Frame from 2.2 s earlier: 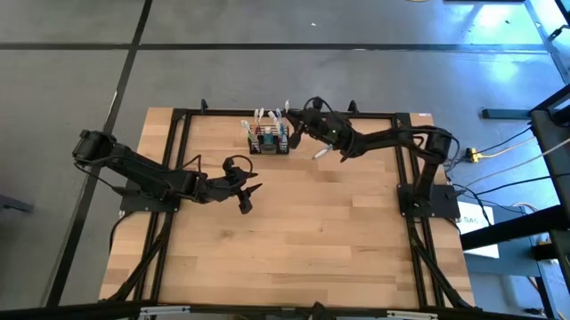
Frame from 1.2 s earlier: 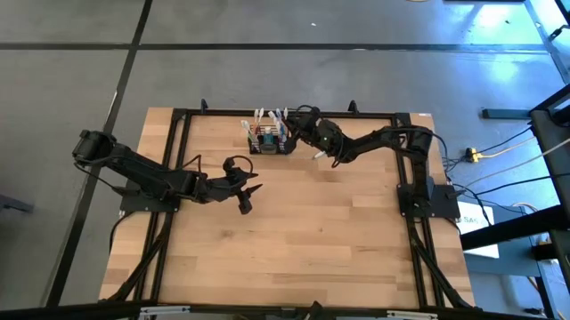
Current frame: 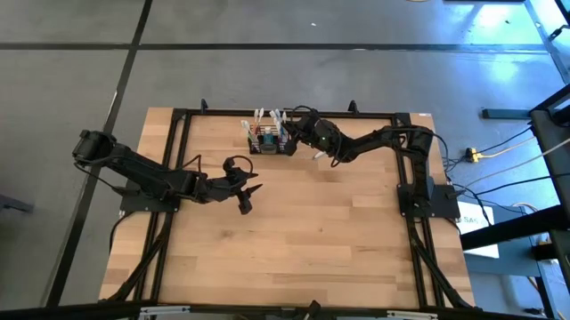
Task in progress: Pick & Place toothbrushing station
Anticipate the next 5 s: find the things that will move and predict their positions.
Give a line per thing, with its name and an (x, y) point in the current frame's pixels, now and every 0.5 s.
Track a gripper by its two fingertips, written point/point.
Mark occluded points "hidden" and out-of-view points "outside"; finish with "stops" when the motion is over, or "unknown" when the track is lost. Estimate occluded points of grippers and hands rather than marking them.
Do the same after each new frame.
robot's right gripper: (282, 123)/(282, 122) (282, 124)/(283, 122) (282, 125)/(285, 121) (281, 127)/(287, 119) (286, 128)/(293, 119) (305, 131)/(311, 121) (331, 123)/(340, 116) (337, 126)/(347, 125) (336, 139)/(344, 141) (340, 138)/(347, 141) (340, 136)/(348, 140)

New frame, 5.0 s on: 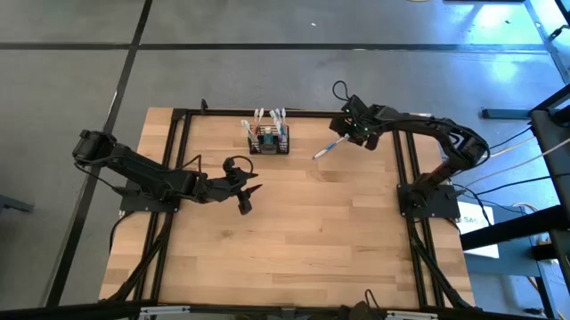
white and blue toothbrush: (332, 146) (332, 146) (332, 146) (332, 146) (338, 148) (342, 150) (344, 150) (340, 154) stops
robot's right gripper: (340, 136)/(348, 140) (334, 137)/(341, 141) (337, 138)/(344, 142) (339, 138)/(346, 141) (342, 142)/(346, 143) (345, 142)/(345, 142) (344, 143)/(344, 143) (337, 143)/(337, 143) (334, 145)/(334, 145) (335, 137)/(336, 137) (334, 132)/(342, 130)

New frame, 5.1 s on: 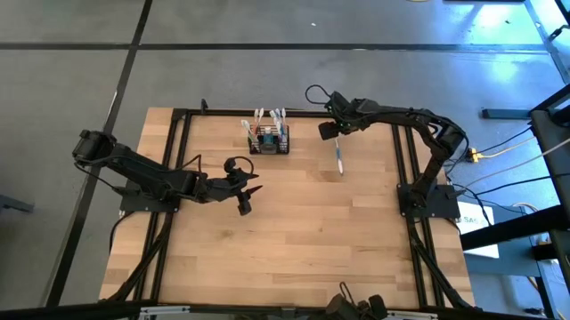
white and blue toothbrush: (338, 155) (338, 155) (339, 155) (339, 155) (340, 147) (340, 139) (328, 135) (317, 131) (307, 123) (299, 116) (292, 119)
robot's right gripper: (334, 132)/(343, 129) (332, 139)/(341, 136) (333, 141)/(338, 140) (333, 141)/(334, 140) (323, 137)/(324, 137) (330, 120)/(331, 119) (329, 125)/(330, 124) (316, 118)/(316, 118) (312, 108)/(312, 107) (303, 98)/(304, 97) (294, 106)/(295, 105)

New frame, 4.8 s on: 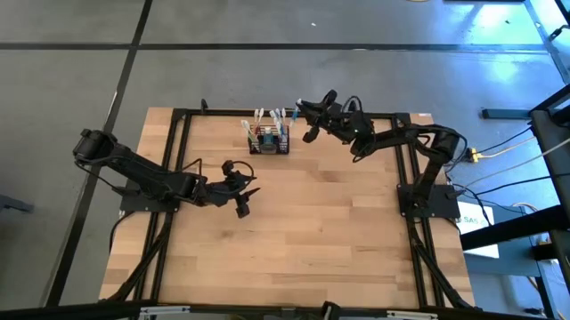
white and blue toothbrush: (294, 117) (288, 122) (283, 127) stops
robot's left gripper: (257, 179)/(260, 188) (255, 173)/(259, 182) (255, 173)/(259, 182) (255, 174)/(259, 182) (255, 174)/(259, 182) (255, 174)/(259, 182) (255, 174)/(259, 182) (256, 176)/(259, 185) (266, 189)/(267, 199) (249, 181)/(248, 192) (236, 184)/(234, 195)
robot's right gripper: (297, 101)/(298, 100) (291, 111)/(292, 109) (283, 114)/(283, 113) (281, 120)/(281, 119) (281, 122)/(282, 120) (280, 124)/(283, 119) (279, 125)/(284, 116) (281, 119)/(286, 110) (293, 146)/(291, 134) (323, 156)/(317, 143) (351, 173)/(345, 159)

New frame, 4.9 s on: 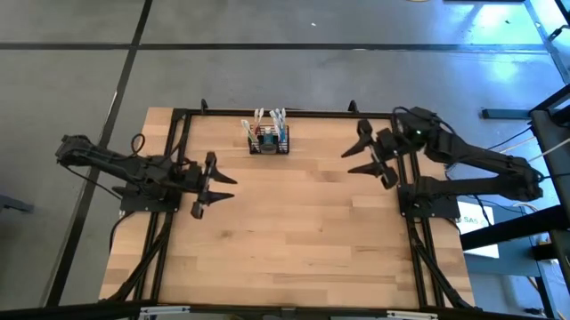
robot's left gripper: (238, 183)/(235, 194) (233, 190)/(230, 200) (232, 190)/(230, 200) (231, 197)/(228, 206) (230, 194)/(226, 204) (231, 183)/(230, 193) (227, 189)/(224, 199) (216, 192)/(211, 203) (222, 195)/(218, 205) stops
robot's right gripper: (347, 171)/(340, 157) (353, 178)/(348, 164) (345, 175)/(344, 162) (344, 179)/(343, 167) (353, 176)/(353, 163) (357, 171)/(358, 159) (359, 162)/(362, 151) (359, 164)/(362, 153) stops

